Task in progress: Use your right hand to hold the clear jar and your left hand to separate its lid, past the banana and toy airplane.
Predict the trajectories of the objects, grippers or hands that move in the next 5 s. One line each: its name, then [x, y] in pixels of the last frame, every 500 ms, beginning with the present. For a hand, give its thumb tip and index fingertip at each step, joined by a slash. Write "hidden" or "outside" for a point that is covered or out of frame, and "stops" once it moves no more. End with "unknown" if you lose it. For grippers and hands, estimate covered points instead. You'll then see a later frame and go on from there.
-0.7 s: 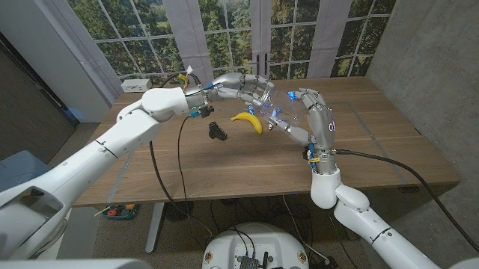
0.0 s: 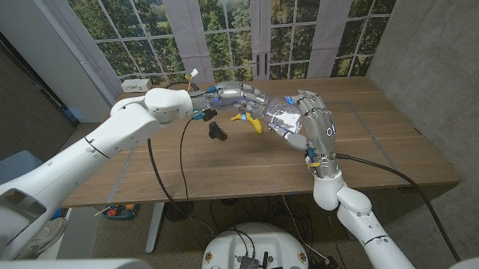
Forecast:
clear plastic jar: [283, 116] [282, 114] [285, 115] [288, 114] [289, 112] [291, 108] [293, 105] [293, 104] [294, 103] [295, 102] [290, 110]
left robot hand: [244, 117]/[268, 102] [245, 122]/[264, 107] [251, 111]/[268, 106] [256, 96]/[269, 106] [259, 83]/[269, 102] [256, 78]/[267, 90] [252, 74]/[264, 78] [245, 71]/[253, 69] [238, 68]/[242, 61] [230, 66]/[231, 53] [227, 65]/[225, 52]
right robot hand: [269, 125]/[288, 99] [268, 125]/[287, 101] [271, 124]/[291, 99] [274, 124]/[294, 98] [277, 122]/[297, 97] [281, 119]/[302, 95] [284, 116]/[306, 93] [285, 112]/[306, 92] [285, 108]/[305, 91] [286, 104]/[304, 91] [280, 109]/[299, 96]

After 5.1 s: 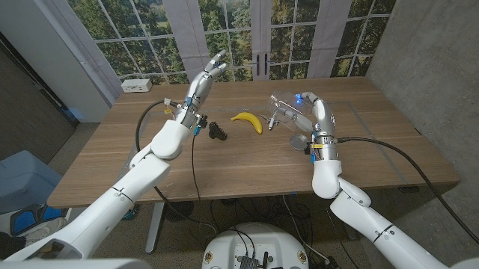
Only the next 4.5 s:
clear plastic jar: [289, 111] [284, 119] [282, 124] [279, 131] [276, 140] [274, 141] stops
round grey lid: [299, 142] [299, 142] [299, 142] [299, 142] hidden hidden hidden hidden hidden [313, 141]
left robot hand: [226, 65]/[224, 52] [220, 64]/[218, 52] [218, 64]/[216, 53] [216, 63]/[215, 52] [216, 62]/[216, 51] [216, 62]/[216, 51] [216, 62]/[216, 51] [215, 62]/[215, 51] [213, 62]/[214, 53] [212, 68]/[216, 62]
right robot hand: [279, 110]/[298, 97] [274, 117]/[294, 105] [271, 123]/[290, 112] [270, 129]/[287, 118] [269, 136]/[284, 123] [269, 132]/[285, 117] [270, 127]/[285, 112] [272, 117]/[285, 104] [276, 104]/[285, 95] [287, 96]/[287, 89]

